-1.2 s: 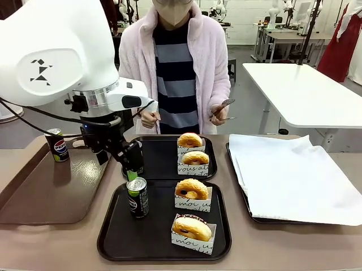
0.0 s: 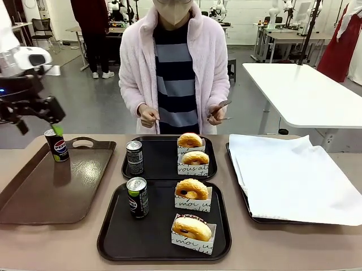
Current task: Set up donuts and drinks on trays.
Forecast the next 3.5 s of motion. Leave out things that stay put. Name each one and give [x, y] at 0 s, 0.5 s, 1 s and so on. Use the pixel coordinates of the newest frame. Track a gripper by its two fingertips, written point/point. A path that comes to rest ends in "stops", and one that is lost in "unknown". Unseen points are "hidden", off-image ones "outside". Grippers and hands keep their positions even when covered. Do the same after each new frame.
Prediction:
robot's left gripper: [59, 134]/[28, 133] [45, 135]/[12, 134] [47, 135]/[16, 137] [22, 114]/[11, 134] outside outside stops

